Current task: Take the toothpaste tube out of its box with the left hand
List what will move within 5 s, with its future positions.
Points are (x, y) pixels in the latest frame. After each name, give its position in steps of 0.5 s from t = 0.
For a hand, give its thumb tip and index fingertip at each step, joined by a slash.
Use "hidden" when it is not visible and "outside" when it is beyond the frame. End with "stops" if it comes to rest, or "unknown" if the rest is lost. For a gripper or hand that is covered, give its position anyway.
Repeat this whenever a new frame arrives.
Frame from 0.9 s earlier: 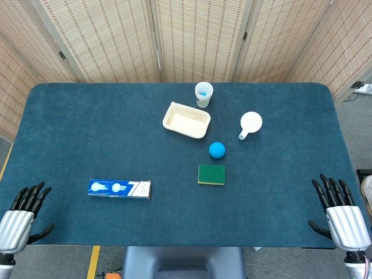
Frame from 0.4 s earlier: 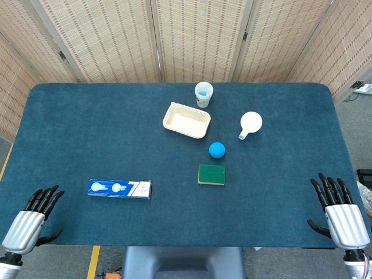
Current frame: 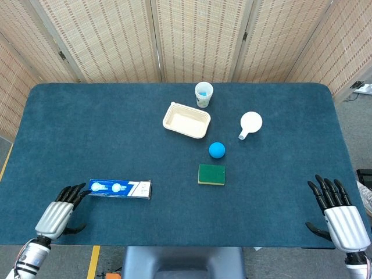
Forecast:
blue and white toothpaste box: (120, 188) (120, 188) (120, 188) (120, 188) (117, 189) (109, 187) (91, 177) (88, 171) (80, 163) (73, 158) (70, 164)
white and blue toothpaste tube: hidden hidden hidden hidden hidden hidden hidden (93, 175) (97, 174) (117, 174) (132, 179)
left robot hand: (85, 224)/(90, 192) (97, 208)/(100, 179) (97, 200)/(99, 174) (97, 196)/(100, 177) (94, 196)/(97, 177) (85, 191)/(89, 172) (81, 183)/(85, 163) (84, 178)/(89, 155) (74, 172)/(79, 147) (60, 166)/(65, 140) (58, 171)/(63, 145)
right robot hand: (306, 223)/(309, 181) (307, 225)/(309, 184) (307, 224)/(309, 183) (306, 224)/(309, 183) (307, 224)/(309, 183) (306, 225)/(308, 185) (304, 226)/(305, 185) (303, 226)/(302, 185) (302, 225)/(301, 185) (300, 224)/(299, 184) (299, 225)/(297, 185)

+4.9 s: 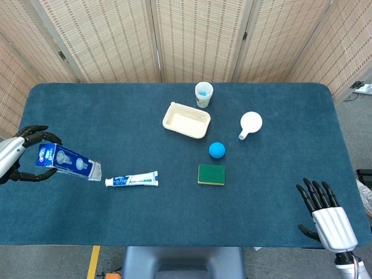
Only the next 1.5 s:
blue and white toothpaste box: (69, 162) (76, 172) (68, 179) (62, 196)
left robot hand: (56, 169)/(62, 144) (65, 178)/(69, 152) (55, 183)/(52, 147) (44, 192)/(41, 151)

